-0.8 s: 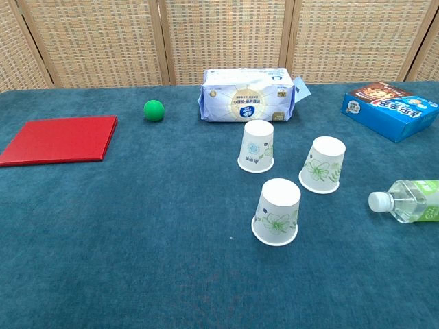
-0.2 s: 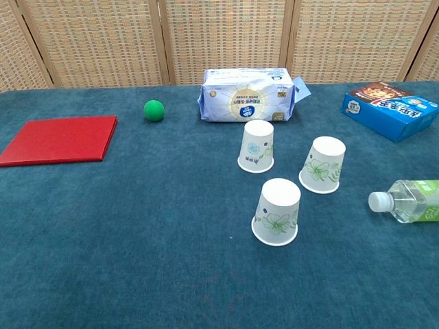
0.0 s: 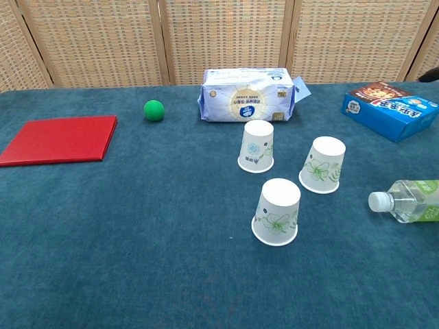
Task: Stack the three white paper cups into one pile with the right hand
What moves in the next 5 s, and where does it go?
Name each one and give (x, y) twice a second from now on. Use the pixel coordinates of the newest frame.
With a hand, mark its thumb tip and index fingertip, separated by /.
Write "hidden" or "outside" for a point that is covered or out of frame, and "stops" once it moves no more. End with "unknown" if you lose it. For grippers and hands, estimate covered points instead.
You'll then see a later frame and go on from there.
white paper cup with green flowers: (322, 165) (322, 165) (323, 167) (316, 154) (285, 125) (253, 100) (254, 111) (257, 135) (257, 141) stops
white paper cup with green flowers: (276, 212) (276, 212) (276, 212) (276, 212) (276, 212) (276, 212) (276, 212) (276, 212) (276, 212) (278, 213) (273, 184)
right robot hand: (438, 134)/(419, 80) (371, 162)/(343, 106) (337, 174)/(313, 132) (324, 160)/(307, 127) (290, 129)/(278, 97) (254, 104)/(245, 72) (255, 112)/(247, 83) (263, 122)/(235, 62) (291, 190)/(236, 127) (303, 226)/(253, 180) (292, 197)/(260, 161)

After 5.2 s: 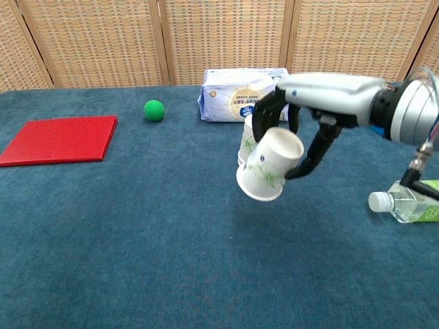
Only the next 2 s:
white paper cup with green flowers: (270, 164) (277, 91) (271, 96) (270, 105) (264, 119)
right robot hand: (286, 176)/(258, 141) (286, 100)/(272, 65) (278, 104)/(267, 71) (278, 112)/(266, 80) (270, 110)/(249, 54)

